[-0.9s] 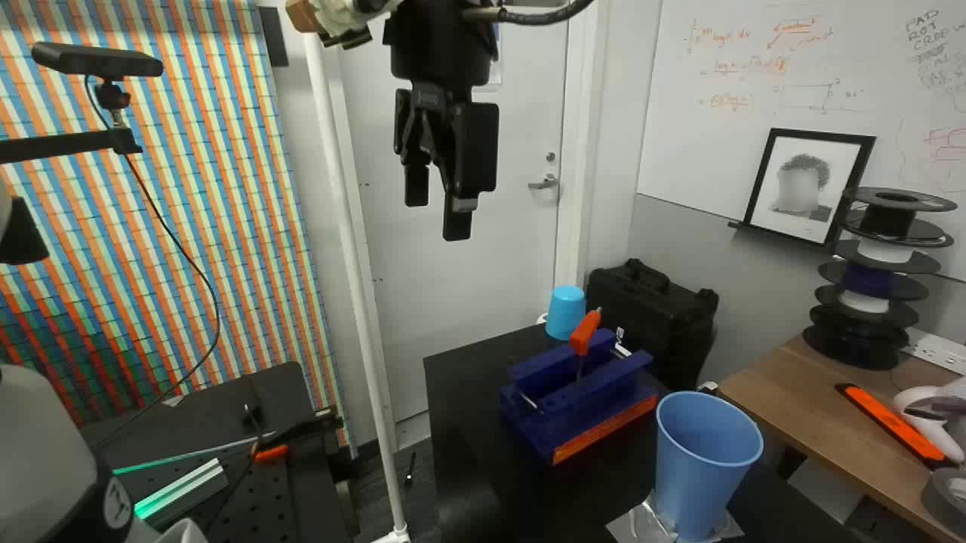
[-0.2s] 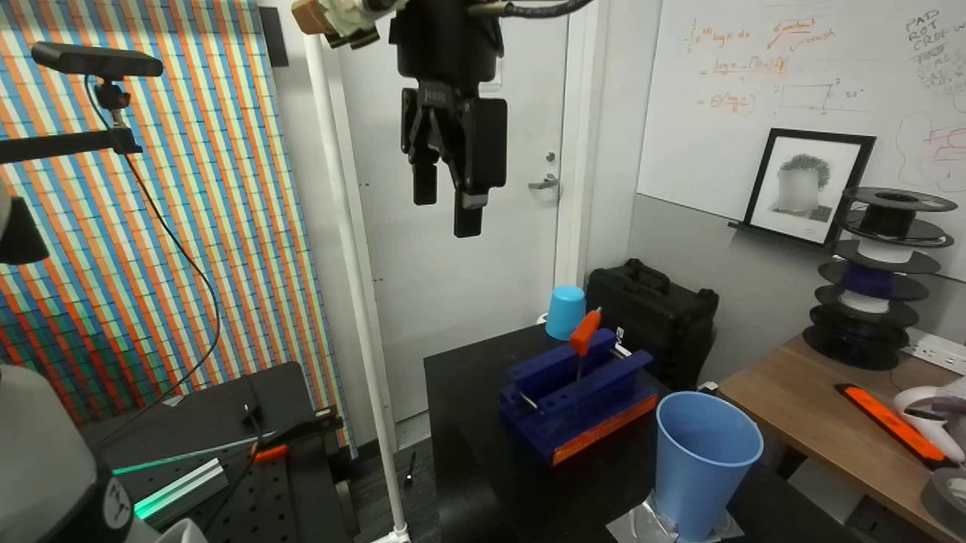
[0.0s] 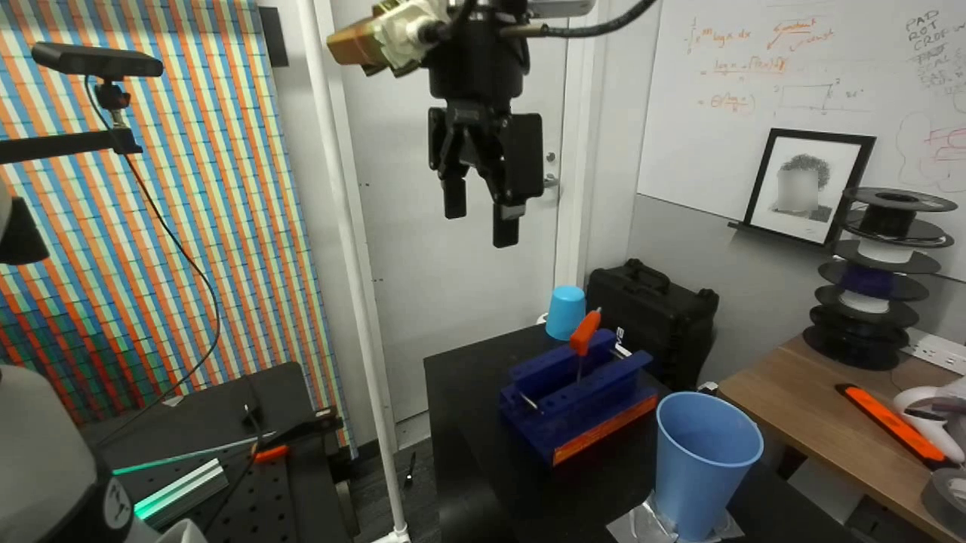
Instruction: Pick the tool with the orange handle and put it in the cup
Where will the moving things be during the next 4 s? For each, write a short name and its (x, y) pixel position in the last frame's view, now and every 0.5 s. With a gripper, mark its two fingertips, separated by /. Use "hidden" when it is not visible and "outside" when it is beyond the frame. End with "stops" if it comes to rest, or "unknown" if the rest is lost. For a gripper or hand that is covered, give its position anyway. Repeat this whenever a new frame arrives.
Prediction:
orange-handled hex key: (583, 350) (583, 350) (583, 350) (589, 334) (603, 319) (668, 316) (697, 349) (697, 413) (729, 421)
gripper: (506, 245)/(458, 220) (577, 304)/(514, 278) (614, 363)/(561, 341) (598, 361)/(583, 355) (613, 306)/(596, 302) (733, 243)/(707, 239) (706, 359)/(686, 348) (712, 412)/(686, 393) (765, 310)/(683, 270)

